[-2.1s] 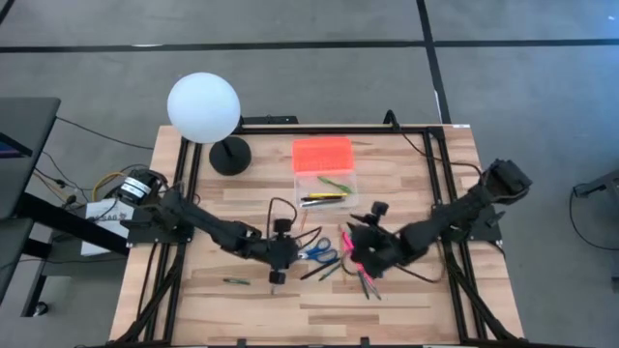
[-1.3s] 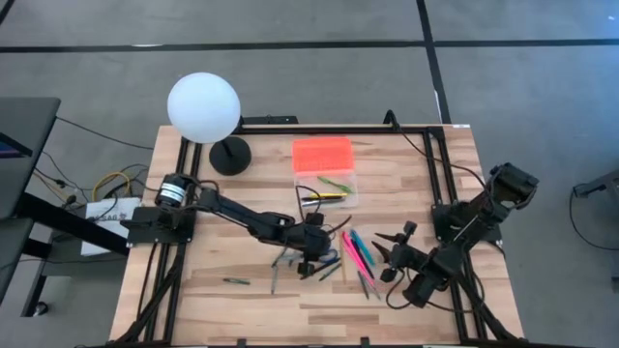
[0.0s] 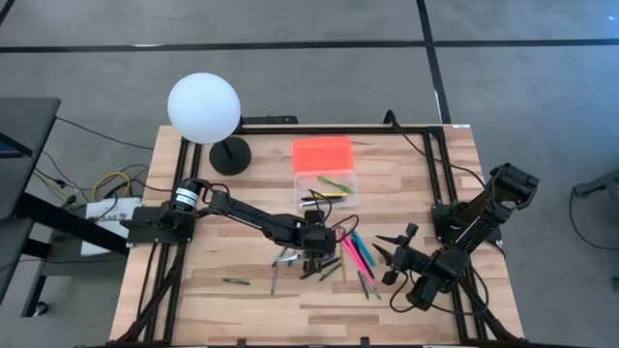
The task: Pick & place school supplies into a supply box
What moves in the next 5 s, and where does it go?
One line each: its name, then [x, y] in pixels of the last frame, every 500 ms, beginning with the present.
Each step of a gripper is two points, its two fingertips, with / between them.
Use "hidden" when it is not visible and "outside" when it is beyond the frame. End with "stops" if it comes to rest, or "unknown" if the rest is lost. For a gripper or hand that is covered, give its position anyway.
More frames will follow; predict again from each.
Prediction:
blue scissors: [312, 253] [312, 253] [312, 254] [311, 254] [309, 254] [307, 252] [307, 251] [307, 251] [308, 247] [312, 236] [320, 215]
robot's left gripper: [326, 240]/[325, 248] [323, 248]/[323, 255] [326, 244]/[326, 251] [324, 250]/[324, 257] [319, 248]/[319, 255] [317, 246]/[318, 253] [318, 246]/[318, 251] [318, 245]/[318, 251] [320, 243]/[320, 248] [324, 239]/[324, 244] [342, 215]/[342, 220]

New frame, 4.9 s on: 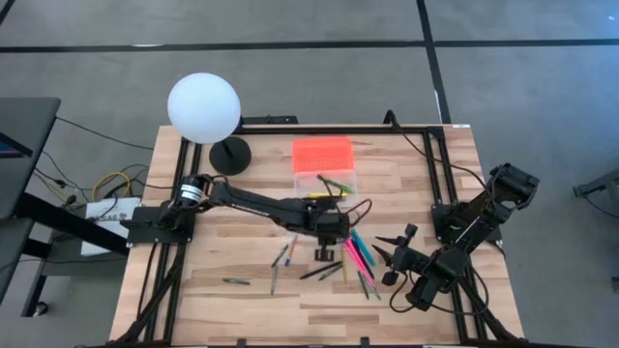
blue scissors: [318, 223] [327, 181] [325, 180] [325, 178] [328, 183] [331, 189] stops
robot's left gripper: [337, 227]/[337, 232] [351, 176]/[353, 181] [345, 175]/[347, 180] [344, 173]/[346, 179] [341, 179]/[343, 184] [341, 179]/[343, 188] [327, 207]/[326, 219] [291, 225]/[290, 239] [268, 230]/[271, 243] [258, 235]/[262, 247] [256, 237]/[260, 249]
robot's right gripper: [372, 244]/[375, 238] [372, 245]/[375, 238] [372, 245]/[375, 239] [372, 245]/[375, 239] [372, 246]/[375, 239] [372, 243]/[375, 236] [371, 247]/[374, 240] [365, 248]/[368, 241] [358, 245]/[360, 238] [359, 244]/[362, 237] [371, 244]/[374, 238]

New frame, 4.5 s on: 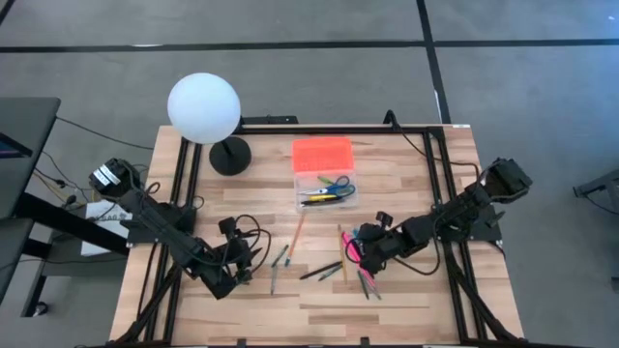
blue pen: [365, 246] [368, 246] [371, 246] [372, 244] [370, 239] [358, 223] [336, 194] [329, 189] [327, 189] [324, 189] [321, 189]
robot's left gripper: [258, 235]/[262, 247] [256, 237]/[260, 249] [257, 237]/[261, 250] [257, 237]/[261, 250] [257, 237]/[261, 250] [257, 236]/[262, 248] [258, 236]/[263, 248] [258, 236]/[263, 248] [259, 233]/[264, 245] [271, 237]/[275, 249] [280, 241]/[283, 253]
robot's right gripper: [359, 244]/[362, 237] [371, 244]/[374, 238] [379, 248]/[380, 243] [378, 245]/[379, 243] [374, 242]/[374, 240] [360, 221]/[360, 219] [328, 192]/[329, 190] [329, 190]/[330, 187] [327, 190]/[328, 185] [323, 191]/[325, 181] [350, 207]/[353, 198]

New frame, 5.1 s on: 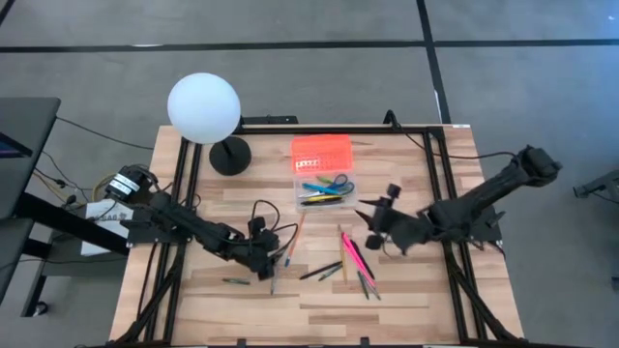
teal green crayon: [280, 255] hidden hidden hidden hidden hidden hidden hidden hidden hidden [315, 184]
robot's left gripper: [281, 242]/[283, 254] [284, 247]/[286, 259] [279, 247]/[281, 254] [271, 253]/[271, 255] [265, 253]/[266, 254] [268, 247]/[268, 248] [290, 222]/[290, 223] [312, 186]/[312, 186] [315, 182]/[315, 183] [319, 185]/[319, 185] [316, 178]/[317, 182]
robot's right gripper: [356, 210]/[360, 202] [376, 227]/[380, 219] [379, 236]/[382, 227] [377, 241]/[381, 232] stops

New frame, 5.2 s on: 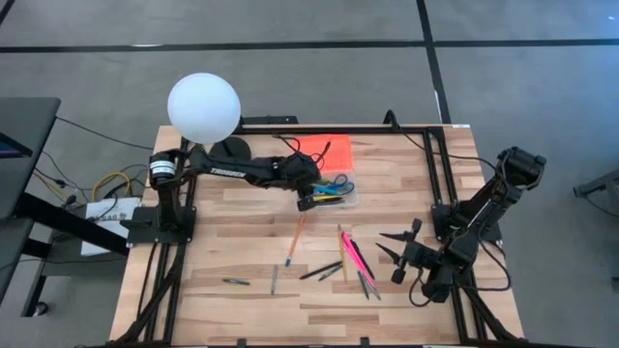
robot's left gripper: [315, 182]/[317, 188] [291, 222]/[292, 229] [275, 244]/[277, 251] stops
robot's right gripper: [376, 243]/[379, 234] [365, 246]/[367, 238] [357, 244]/[359, 236] [355, 250]/[357, 243] [359, 248]/[361, 242] [373, 248]/[375, 242] stops

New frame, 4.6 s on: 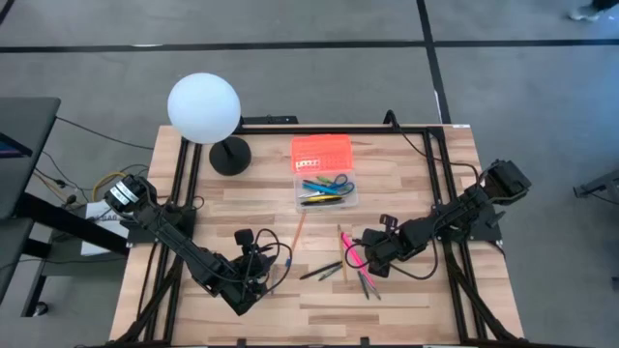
black pen: [370, 251] [371, 251] [371, 251] [371, 246] [358, 217] [338, 190] [333, 182] [328, 183] [323, 185] stops
robot's left gripper: [273, 249]/[275, 255] [273, 248]/[275, 255] [273, 249]/[275, 255] [273, 248]/[274, 255] [273, 245]/[275, 252] [273, 245]/[275, 252] [273, 245]/[275, 251] [273, 245]/[275, 251] [261, 262]/[262, 269] [246, 276]/[246, 284] [240, 278]/[240, 284]
robot's right gripper: [375, 248]/[375, 247] [374, 247]/[375, 246] [374, 248]/[374, 245] [375, 242]/[375, 241] [351, 210]/[351, 208] [330, 181]/[331, 180] [328, 183]/[328, 182] [327, 183]/[328, 177] [322, 199]/[322, 190] [324, 236]/[322, 227] [331, 258]/[328, 248]

